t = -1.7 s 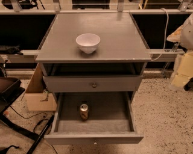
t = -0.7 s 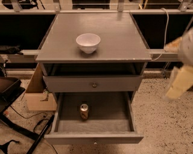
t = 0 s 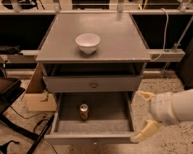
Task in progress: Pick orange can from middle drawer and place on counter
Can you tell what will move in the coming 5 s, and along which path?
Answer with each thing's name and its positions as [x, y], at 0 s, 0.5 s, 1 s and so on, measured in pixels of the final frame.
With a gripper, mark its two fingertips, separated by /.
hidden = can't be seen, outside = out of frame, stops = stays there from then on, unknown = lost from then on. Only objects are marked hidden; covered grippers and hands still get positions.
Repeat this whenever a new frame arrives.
robot gripper: [137, 92]/[132, 140] [129, 91]/[120, 132] [121, 90]/[109, 124] [115, 94]/[104, 126] [109, 98]/[100, 127] [102, 101]/[95, 127] [97, 100]/[92, 123] [93, 99]/[87, 121] [88, 102]/[82, 120] [84, 104]/[79, 117] [80, 105]/[76, 115]

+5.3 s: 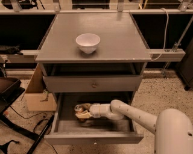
orange can: [80, 113] [83, 111] [87, 105] [91, 85] [93, 69] [95, 65] [100, 54] [106, 32] [109, 16] [110, 5] [106, 4]
robot gripper: [80, 105]/[76, 115] [83, 101]/[78, 113] [86, 95]/[81, 107] [90, 74]/[84, 86] [93, 57]/[86, 68] [95, 54]/[87, 64] [99, 43]/[90, 52] [106, 23]/[98, 28] [109, 8]/[101, 12] [110, 0]/[103, 2] [106, 0]/[99, 1]

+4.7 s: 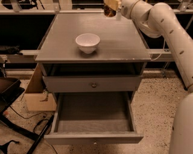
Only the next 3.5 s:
orange can: [111, 2] [103, 5] [94, 8] [88, 12] [89, 18] [89, 24] stops
robot gripper: [111, 0]/[104, 0] [103, 0]/[96, 2] [94, 2]/[87, 5] [87, 6]/[81, 10] [88, 12]/[82, 17] [88, 19]/[83, 23] [89, 21]/[84, 26] [87, 20]/[81, 28]

